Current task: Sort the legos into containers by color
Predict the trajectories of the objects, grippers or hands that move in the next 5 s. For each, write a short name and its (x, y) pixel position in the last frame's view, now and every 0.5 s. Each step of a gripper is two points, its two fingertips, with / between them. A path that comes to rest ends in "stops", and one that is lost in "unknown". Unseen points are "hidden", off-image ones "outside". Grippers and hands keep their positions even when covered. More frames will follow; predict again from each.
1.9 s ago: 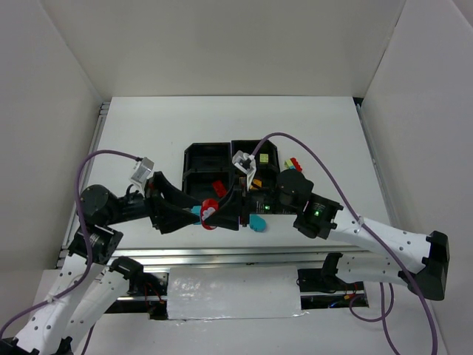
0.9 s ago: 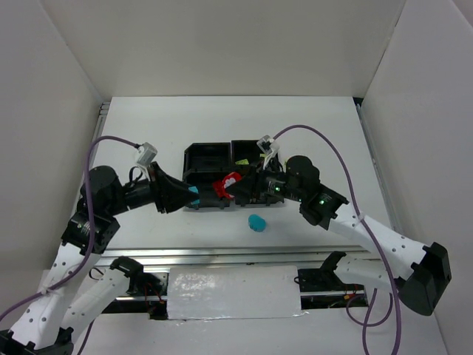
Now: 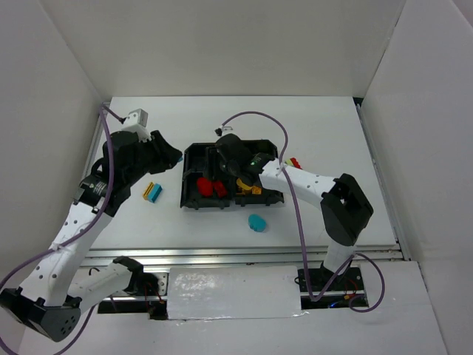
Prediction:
red rounded lego with flower print: (205, 186) (200, 190) (197, 193) stops
small teal square lego: (178, 158) (194, 150) (206, 148) (208, 163) (208, 163) hidden hidden (206, 163) stops
teal rounded lego: (256, 223) (256, 223) (256, 223) (256, 223) (255, 224) (238, 206) (207, 172) (209, 161) (213, 162) stops
robot's left gripper: (170, 154)/(180, 152) (186, 142)/(196, 139) (200, 144)/(209, 142) (194, 146)/(216, 141) (164, 136)/(188, 130) (143, 164)/(170, 161) (130, 179)/(157, 172) (128, 183)/(155, 175) (128, 188)/(153, 175) (137, 199)/(158, 187) (137, 180)/(160, 174)
robot's right gripper: (204, 174)/(217, 173) (231, 175)/(251, 175) (260, 197)/(284, 199) (259, 219)/(283, 218) (248, 226)/(269, 221) (237, 229)/(250, 224) (197, 169)/(212, 167) (205, 153)/(219, 152) (201, 153)/(225, 151) (214, 175)/(239, 171) (222, 189)/(246, 184)

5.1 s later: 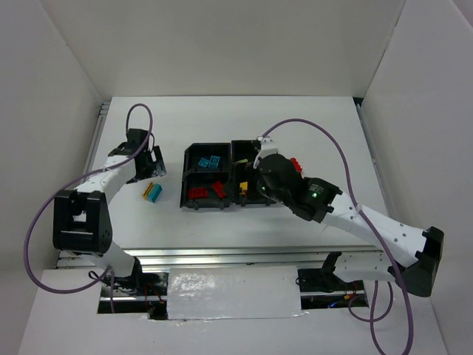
long teal lego: (154, 193) (154, 193) (154, 193) (154, 189) (193, 164) (216, 176) (220, 182) (234, 189) (240, 199) (240, 206) (243, 202)
yellow lego with black stripes: (148, 191) (148, 191) (148, 191) (148, 188) (186, 160) (210, 172) (215, 177) (228, 183) (232, 193) (232, 199) (234, 196)
robot's left gripper: (136, 180)/(159, 174) (134, 193)/(157, 188) (139, 198)/(160, 194) (145, 194)/(157, 192) (182, 169)/(195, 174) (212, 179)/(222, 188) (217, 179)/(227, 188) (216, 179)/(232, 196) (228, 197)/(235, 219) (233, 205)/(234, 213) (235, 203)/(236, 212)
robot's right gripper: (224, 188)/(248, 184) (228, 190)/(251, 185) (227, 190)/(251, 185) (227, 195)/(250, 190) (231, 179)/(251, 180) (220, 163)/(239, 168) (217, 172)/(226, 173) (232, 180)/(238, 178) (231, 200)/(233, 194) (231, 206)/(231, 199) (235, 209)/(235, 198)

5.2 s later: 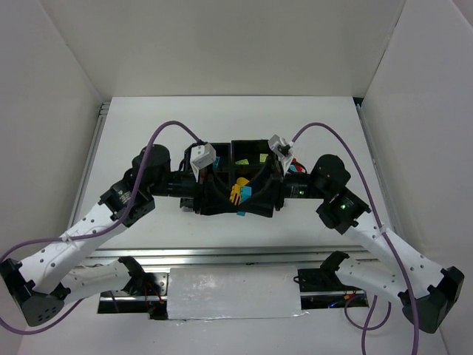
long teal lego: (244, 200) (253, 186) (256, 182) (258, 181) (260, 178) (269, 171) (279, 164) (285, 160) (265, 147) (239, 139) (209, 153)
yellow lego with black stripes: (235, 195) (244, 179) (247, 176) (248, 174) (247, 170) (242, 161) (245, 169) (247, 184) (250, 188) stops
robot's left gripper: (237, 199)/(238, 208) (246, 184)/(248, 193) (247, 181)/(250, 189) (250, 181)/(251, 190) (248, 176)/(251, 183) (242, 155)/(247, 160) (248, 165)/(256, 168) (243, 177)/(254, 181) (230, 167)/(252, 172) (145, 142)/(171, 133) (137, 161)/(165, 155)
robot's right gripper: (236, 206)/(236, 193) (237, 186)/(238, 177) (253, 187)/(253, 176) (256, 187)/(254, 179) (257, 182)/(257, 176) (267, 168)/(271, 166) (281, 160)/(286, 159) (280, 160)/(286, 160) (281, 158)/(286, 158) (226, 131)/(233, 133) (208, 149)/(217, 151)

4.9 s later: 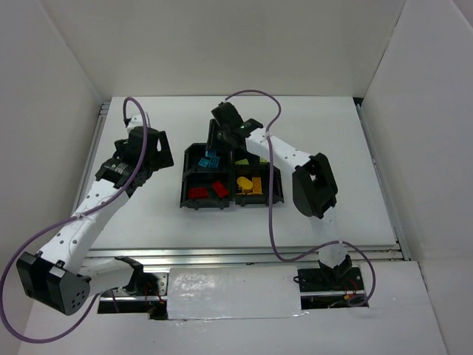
long teal lego: (211, 151) (203, 161) (194, 163) stops
lime green square lego: hidden hidden (289, 163) (289, 163) (289, 163) hidden hidden (249, 141) (240, 143) (234, 143) (231, 143)
small teal square lego: hidden hidden (293, 171) (293, 171) (292, 170) (284, 166) (265, 157) (248, 152) (241, 153) (232, 152) (228, 152)
red rectangular lego: hidden hidden (296, 166) (296, 166) (297, 166) (291, 164) (272, 156) (256, 152) (248, 154) (240, 155) (237, 156)
robot's left gripper: (137, 161)/(164, 155) (139, 159)/(167, 155) (143, 159)/(171, 155) (149, 159)/(175, 157) (151, 159)/(178, 157) (164, 159)/(190, 158) (217, 156)/(236, 162) (235, 157)/(250, 167) (234, 157)/(244, 163) (225, 150)/(237, 158) (227, 152)/(234, 157)
robot's right gripper: (208, 148)/(216, 150) (204, 144)/(223, 147) (285, 137)/(305, 146) (286, 166)/(305, 173) (286, 164)/(299, 167) (294, 164)/(305, 168) (267, 138)/(280, 142) (245, 144)/(258, 148) (236, 146)/(249, 149) (230, 146)/(242, 151) (228, 148)/(238, 153)

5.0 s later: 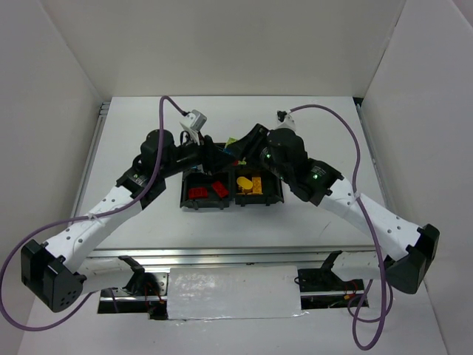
lime green square lego: (231, 143) (234, 143) (234, 144) (228, 146) (236, 166) (239, 194) (239, 194) (239, 194) (238, 190) (237, 187) (237, 185)
small teal square lego: (228, 152) (231, 152) (230, 152) (224, 153) (228, 173) (230, 197) (230, 197) (231, 197) (229, 194) (229, 191) (229, 189)
red rectangular lego: (236, 156) (239, 156) (238, 157) (233, 156) (238, 178) (238, 205) (238, 205) (239, 206) (237, 203) (237, 201) (237, 198)
robot's left gripper: (227, 152)/(234, 157) (229, 152)/(235, 157) (229, 152)/(235, 157) (220, 152)/(228, 157) (229, 173)/(233, 180) (231, 196)/(231, 205) (232, 198)/(231, 206) (232, 197)/(231, 205) (230, 193)/(230, 201) (230, 184)/(232, 202) (233, 180)/(234, 199)
robot's right gripper: (228, 147)/(238, 153) (230, 147)/(240, 152) (226, 146)/(243, 155) (237, 140)/(255, 151) (245, 162)/(262, 153) (258, 181)/(256, 165) (238, 197)/(237, 181) (237, 197)/(237, 184) (235, 197)/(235, 190) stops

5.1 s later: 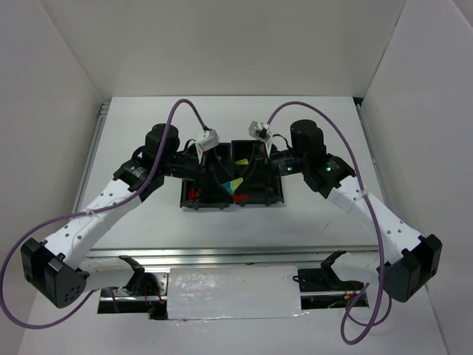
lime green square lego: (236, 184) (236, 182) (239, 178) (237, 166) (239, 152) hidden (253, 157) hidden (253, 157) stops
small teal square lego: (228, 188) (228, 185) (230, 182) (228, 183) (227, 184) (226, 182) (223, 178) stops
red rectangular lego: (236, 197) (238, 193) (241, 190) (240, 187) (239, 188) (237, 185) (235, 180) stops
robot's left gripper: (233, 181)/(234, 200) (236, 191)/(236, 199) (236, 189)/(237, 197) (236, 188)/(236, 196) (234, 191)/(235, 199) (231, 188)/(233, 195) (229, 184)/(232, 192) (228, 180)/(230, 187) (230, 181)/(231, 188) (227, 174)/(232, 190) (221, 168)/(228, 183)
robot's right gripper: (234, 192)/(234, 185) (234, 189)/(234, 182) (236, 184)/(236, 179) (233, 173)/(236, 169) (242, 145)/(249, 146) (248, 148)/(256, 150) (245, 147)/(262, 150) (239, 171)/(243, 160) (232, 184)/(231, 174) (231, 182)/(230, 177) (231, 183)/(231, 178)

